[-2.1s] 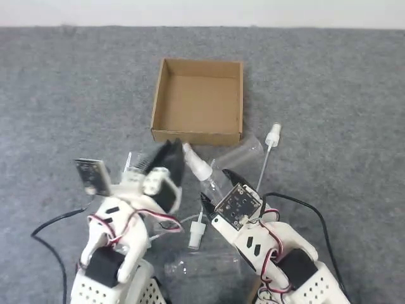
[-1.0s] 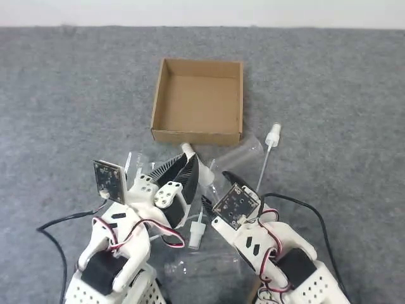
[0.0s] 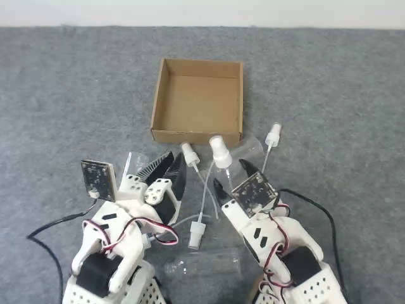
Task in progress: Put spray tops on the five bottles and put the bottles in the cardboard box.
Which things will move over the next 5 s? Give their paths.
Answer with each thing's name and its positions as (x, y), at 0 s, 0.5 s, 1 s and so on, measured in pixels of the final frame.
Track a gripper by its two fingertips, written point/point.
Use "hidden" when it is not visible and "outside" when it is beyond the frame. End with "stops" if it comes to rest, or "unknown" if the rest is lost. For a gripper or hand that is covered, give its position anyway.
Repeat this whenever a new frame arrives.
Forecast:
clear bottle with spray top: (229, 177) (234, 162) (238, 148) (235, 136) (223, 132) (211, 129) (208, 136) (209, 139) (221, 134) (221, 120) (221, 106)
left gripper: (171, 151)/(181, 151) (160, 146)/(170, 146) (162, 143)/(178, 144) (168, 148)/(207, 150) (179, 153)/(217, 159) (189, 158)/(227, 167) (180, 148)/(219, 159) (173, 144)/(212, 158) (173, 143)/(211, 155) (148, 140)/(180, 145) (123, 138)/(150, 135)
right gripper: (214, 178)/(239, 159) (214, 161)/(242, 142) (215, 145)/(246, 125) (214, 139)/(246, 118) (202, 140)/(235, 119) (191, 140)/(223, 119) (191, 142)/(226, 123) (191, 145)/(221, 124) (204, 139)/(234, 120) (203, 124)/(234, 106) (201, 109)/(234, 92)

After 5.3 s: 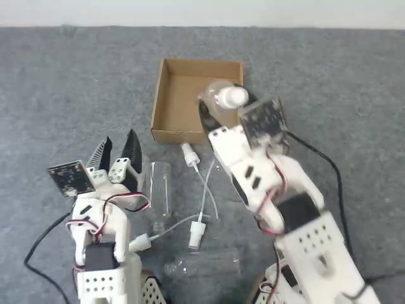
clear bottle with spray top: (221, 98) (206, 83) (190, 68) (182, 63) (180, 65) (179, 65) (179, 64) (176, 62) stops
left gripper: (108, 136)/(132, 129) (94, 137)/(118, 128) (80, 139)/(104, 128) (74, 139)/(98, 127) stops
right gripper: (201, 100)/(234, 84) (188, 88)/(218, 73) (176, 76)/(202, 62) (170, 73)/(195, 60) (169, 75)/(192, 63) (169, 77)/(192, 66) (168, 80)/(192, 68) (167, 82)/(195, 68) (168, 83)/(197, 68) (170, 85)/(199, 70) (172, 89)/(201, 74)

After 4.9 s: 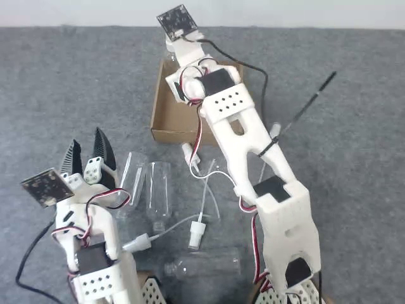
clear plastic bottle: (204, 264) (204, 264) (204, 264) (204, 264) (204, 264) hidden hidden hidden hidden (208, 250) (215, 236)
white spray top with tube: (201, 215) (201, 215) (201, 215) (201, 215) (201, 215) (201, 215) (201, 215) (201, 215) (199, 212) (196, 206) (197, 200)
right gripper: (171, 86)/(200, 72) (176, 100)/(205, 86) (179, 117)/(206, 100) (179, 152)/(201, 131) (191, 216)/(205, 191) (197, 249)/(207, 222) (202, 274)/(206, 244) (203, 281)/(207, 251) (204, 275)/(209, 246) (206, 266)/(211, 240) (215, 250)/(222, 226)

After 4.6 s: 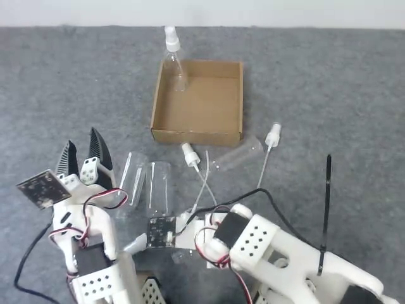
clear plastic bottle: (208, 250) (216, 233) (229, 212) (240, 196) (240, 192) (238, 190) (236, 188) (235, 187) (234, 187) stops
white spray top with tube: (196, 205) (197, 198) stops
right gripper: (207, 264)/(212, 239) (217, 246)/(225, 222) (229, 225)/(241, 204) (239, 211)/(253, 190) (238, 206)/(253, 186) (230, 200)/(247, 180) (225, 196)/(243, 176) (224, 193)/(241, 174) (223, 192)/(240, 174) (222, 191)/(239, 174) (219, 190)/(237, 172)

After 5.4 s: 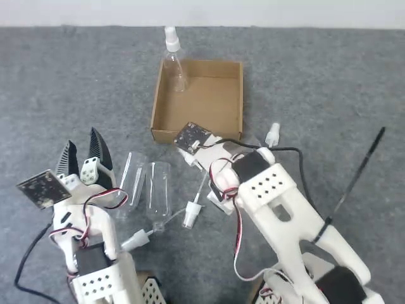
clear plastic bottle: (230, 184) (236, 178) (254, 176) (273, 174) (280, 173) stops
left gripper: (69, 140)/(92, 127) (69, 140)/(92, 127) (82, 139)/(107, 129) (96, 138)/(122, 132) (110, 140)/(137, 136) (124, 142)/(152, 141) (138, 143)/(165, 140) (152, 144)/(178, 138) (159, 152)/(183, 143) (166, 159)/(188, 148) (173, 162)/(193, 151)
right gripper: (215, 188)/(234, 170) (218, 183)/(242, 163) (232, 174)/(259, 156) (247, 164)/(277, 149) (252, 160)/(284, 146) stops

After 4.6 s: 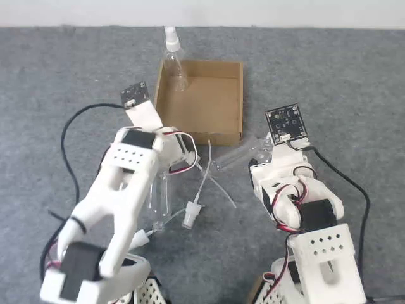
white spray top with tube: (201, 168) (201, 169) (200, 169) (196, 175) (190, 181) (187, 181) (183, 174) (179, 165) (177, 156) (173, 146) (172, 145)
white spray top with tube: (197, 196) (197, 196) (197, 196) (197, 196) (196, 196) (187, 198) (181, 198) (192, 209) (213, 227) stops
left gripper: (168, 160)/(189, 149) (174, 162)/(194, 151) (179, 164)/(196, 153) (177, 164)/(191, 156) (175, 164)/(186, 159) (171, 162)/(182, 157) (165, 154)/(177, 148) (161, 144)/(174, 138) (159, 135)/(173, 129) (153, 130)/(169, 122) (149, 130)/(168, 122)

